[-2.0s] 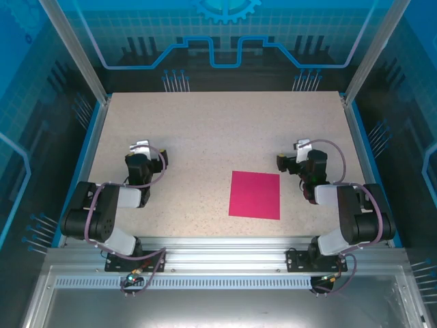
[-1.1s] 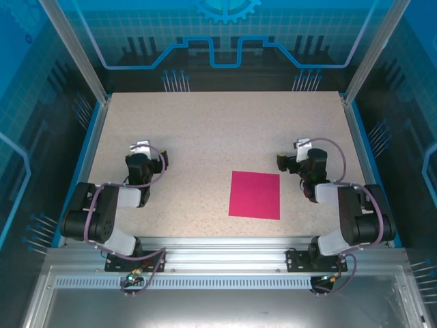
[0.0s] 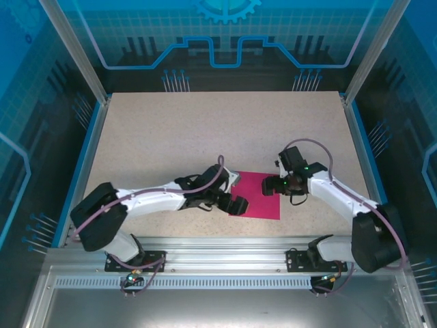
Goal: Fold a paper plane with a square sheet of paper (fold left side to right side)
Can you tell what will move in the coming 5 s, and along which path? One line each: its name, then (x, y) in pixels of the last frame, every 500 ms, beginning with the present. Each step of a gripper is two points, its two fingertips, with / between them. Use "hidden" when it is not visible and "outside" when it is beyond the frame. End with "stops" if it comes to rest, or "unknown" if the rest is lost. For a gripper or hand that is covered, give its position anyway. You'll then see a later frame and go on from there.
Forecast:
pink square paper sheet: (255, 195) (255, 195) (253, 195) (255, 187) (256, 180) (256, 173) (249, 167) (242, 162) (239, 165) (239, 176) (237, 180)
robot's left gripper: (227, 198)/(245, 207) (239, 205)/(256, 213) (239, 207)/(256, 214) (240, 207)/(258, 214) (233, 200)/(250, 205) (211, 164)/(225, 161) (213, 150)/(223, 153) (216, 152)/(223, 157) (219, 156)/(221, 157) (220, 168)/(220, 168) (215, 184)/(215, 184)
robot's right gripper: (266, 190)/(287, 190) (261, 183)/(282, 182) (257, 189)/(279, 187) (255, 191)/(275, 189) (258, 192)/(264, 192) (258, 169)/(262, 168) (256, 159)/(257, 157) (250, 162)/(250, 160) (249, 159)/(251, 157) (254, 164)/(267, 164) (254, 178)/(269, 179)

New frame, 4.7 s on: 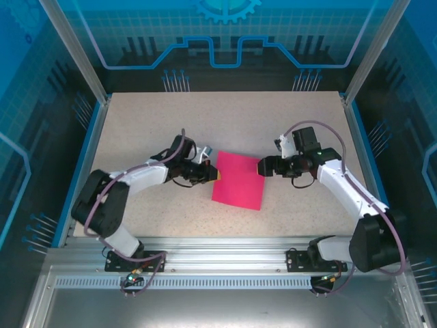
robot's left gripper: (219, 178)/(219, 178) (213, 182)/(214, 182) (210, 181)/(211, 181) (215, 179)/(222, 177) (226, 180)/(232, 178) (229, 180)/(234, 179) (222, 180)/(229, 178) (222, 182)/(231, 181) (221, 186)/(230, 185) stops
robot's right gripper: (259, 170)/(275, 171) (250, 179)/(263, 181) (243, 175)/(249, 176) (244, 177)/(250, 178) (241, 176)/(248, 177) (234, 166)/(241, 169) (240, 170)/(240, 170) (245, 172)/(245, 172) (248, 173)/(255, 175) (256, 171)/(265, 173) (256, 175)/(265, 178)

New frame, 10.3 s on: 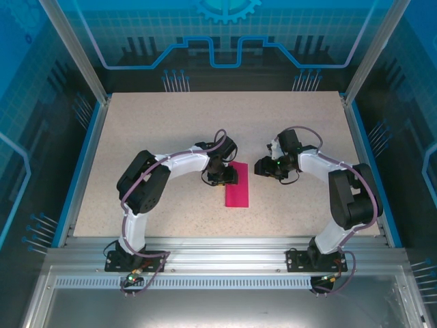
robot's left gripper: (224, 185)/(234, 184) (224, 185)/(234, 185) (225, 185)/(235, 185) (225, 185)/(235, 185) (225, 185)/(235, 185) (224, 185)/(235, 184) (224, 185)/(235, 184) (224, 185)/(234, 184) (224, 185)/(234, 184) (222, 172)/(233, 171) (234, 181)/(242, 179)
robot's right gripper: (256, 173)/(265, 175) (256, 173)/(265, 175) (256, 173)/(265, 175) (256, 173)/(265, 175) (256, 173)/(265, 176) (255, 174)/(265, 176) (252, 179)/(257, 181) (246, 185)/(247, 185) stops

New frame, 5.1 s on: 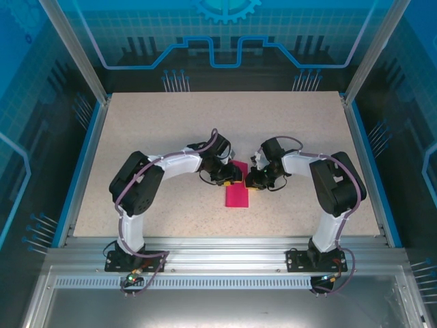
robot's left gripper: (233, 184)/(240, 182) (228, 187)/(236, 185) (228, 187)/(236, 185) (228, 187)/(236, 185) (227, 187)/(236, 185) (231, 190)/(238, 188) (230, 194)/(237, 193) (230, 202)/(237, 202) (229, 210)/(236, 210) (231, 192)/(238, 192) (233, 194)/(240, 193)
robot's right gripper: (246, 188)/(247, 188) (246, 188)/(247, 188) (243, 179)/(244, 179) (238, 177)/(239, 177) stops

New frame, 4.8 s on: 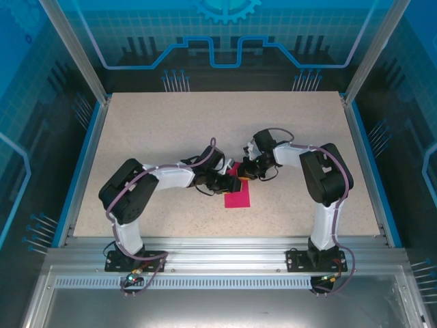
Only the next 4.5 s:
robot's left gripper: (233, 191)/(240, 191) (232, 194)/(240, 193) (232, 194)/(240, 193) (233, 194)/(240, 194) (235, 190)/(242, 189) (232, 184)/(239, 182) (231, 180)/(238, 178) (231, 174)/(238, 172) (231, 169)/(238, 167) (223, 157)/(229, 154)
robot's right gripper: (238, 178)/(239, 178) (238, 176)/(240, 177) (250, 192)/(251, 192) (245, 204)/(246, 204) stops

